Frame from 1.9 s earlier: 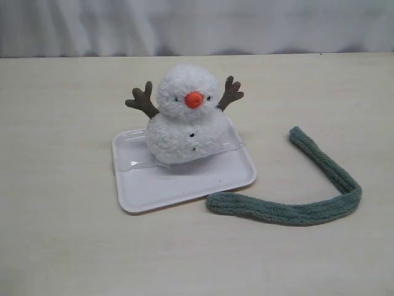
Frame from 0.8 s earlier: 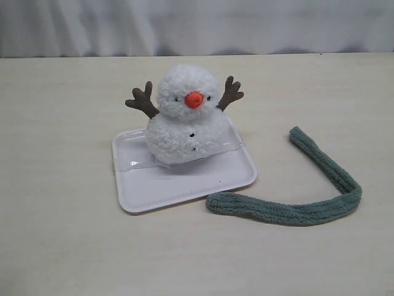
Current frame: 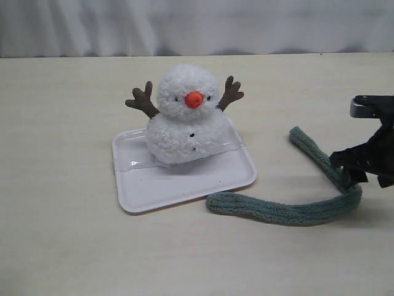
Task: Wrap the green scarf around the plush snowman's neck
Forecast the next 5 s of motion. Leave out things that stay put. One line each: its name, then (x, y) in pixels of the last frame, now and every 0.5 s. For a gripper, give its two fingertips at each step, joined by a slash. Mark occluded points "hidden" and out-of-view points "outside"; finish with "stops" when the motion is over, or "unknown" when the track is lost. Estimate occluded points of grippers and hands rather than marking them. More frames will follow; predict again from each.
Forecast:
green scarf: (303, 194) (302, 194) (301, 194) (247, 154) (192, 114) (209, 81) (214, 54) (205, 81) (199, 87) (193, 91) (191, 96)
robot's right gripper: (342, 188)/(380, 187) (330, 195)/(365, 196) (346, 193)/(349, 193) (284, 27)/(285, 22) (172, 25)/(171, 21) (233, 0)/outside outside (149, 33)/(149, 30) (129, 20)/(129, 16) (161, 55)/(161, 52) (152, 70)/(151, 67)

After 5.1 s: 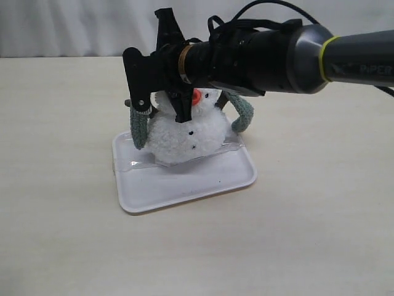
robot's right gripper: (152, 71)/(151, 68) (165, 94)/(161, 53) (162, 101)/(155, 57) (200, 112)/(190, 71) (184, 64)/(184, 59) (198, 44)/(206, 38) (193, 49)/(195, 47) (193, 64)/(195, 63) (190, 69)/(203, 56) (201, 59)/(218, 44) (242, 79)/(244, 78)

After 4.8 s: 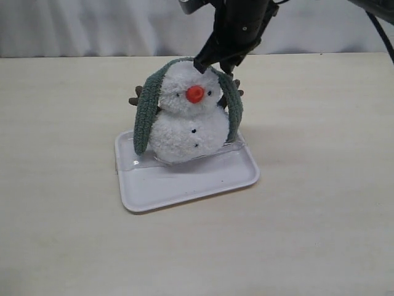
robot's right gripper: (221, 70)/(232, 62) (230, 79)/(232, 78) (221, 100)/(223, 99) (222, 75)/(228, 71) (227, 133)/(248, 118) (238, 128)/(242, 126) (233, 130)/(235, 129) (239, 134)/(259, 121) (225, 126)/(245, 115) (236, 118)/(238, 116) (229, 142)/(231, 141)

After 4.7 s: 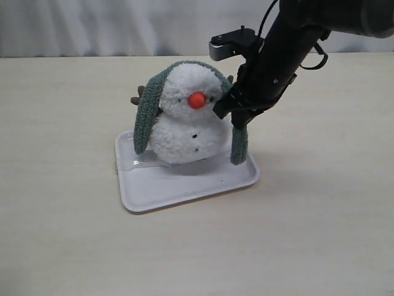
green scarf: (187, 105) (183, 107) (180, 110) (180, 111) (186, 109) (191, 107) (191, 107) (191, 107) (191, 108) (193, 109) (194, 110)
robot's left gripper: outside outside outside outside outside outside outside outside outside (102, 84)/(115, 99) (148, 113)/(163, 131)
robot's right gripper: (235, 127)/(237, 126) (225, 154)/(227, 153) (193, 154)/(211, 148) (199, 168)/(224, 163) (221, 131)/(238, 126) (195, 59)/(198, 59) (200, 78)/(202, 77) (192, 66)/(194, 65) (184, 57)/(186, 56) (189, 72)/(191, 71) (190, 74)/(192, 73)

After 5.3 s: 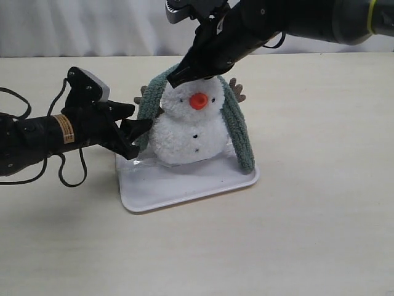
green scarf: (194, 110) (196, 111) (196, 121) (196, 126) (196, 124) (194, 122) (195, 122) (196, 122) (196, 122) (198, 125) (196, 131)
robot's left gripper: (136, 110)/(154, 125) (156, 125)/(158, 127) (156, 148)/(157, 148) (169, 159)/(170, 160) (158, 150)/(167, 159) (159, 150)/(168, 159) (161, 147)/(168, 154) (175, 155)/(175, 155) (175, 155)/(176, 155) (176, 157)/(176, 157) (178, 151)/(178, 152)
robot's right gripper: (190, 75)/(192, 73) (191, 76)/(193, 75) (192, 78)/(194, 77) (193, 79)/(194, 78) (245, 93)/(271, 77) (235, 113)/(257, 97) (239, 121)/(241, 119) (243, 130)/(246, 127) (232, 138)/(248, 125) (241, 144)/(243, 143) (225, 169)/(227, 168)

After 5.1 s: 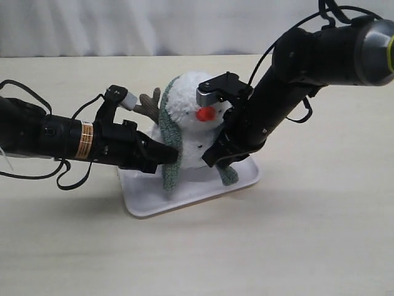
green scarf: (195, 133) (191, 143) (193, 146) (190, 137) (197, 130) (198, 127) (197, 128) (190, 137) (185, 112) (186, 113) (187, 115)
white plush snowman: (195, 121) (193, 125) (192, 125) (193, 120) (191, 117) (193, 121) (196, 129) (198, 134) (194, 119) stops
white rectangular tray: (187, 166) (187, 166) (187, 166) (187, 166) (187, 166) (187, 166) (187, 166) (185, 165) (178, 130) (177, 126) (177, 126)
robot's left gripper: (178, 156)/(178, 157) (184, 179)/(184, 179) (195, 175)/(196, 176) (184, 172)/(197, 181) (184, 173)/(197, 182) (182, 187)/(190, 203) (157, 145)/(164, 163) (165, 104)/(172, 122) (175, 92)/(175, 92) (137, 75)/(137, 75) (134, 81)/(134, 81)
robot's right gripper: (217, 166)/(219, 165) (204, 164)/(206, 163) (200, 166)/(204, 163) (194, 172)/(214, 159) (205, 159)/(217, 148) (187, 76)/(189, 75) (200, 114)/(201, 113) (206, 133)/(207, 131) (211, 137)/(213, 135) (201, 69)/(203, 68) (209, 102)/(210, 101)

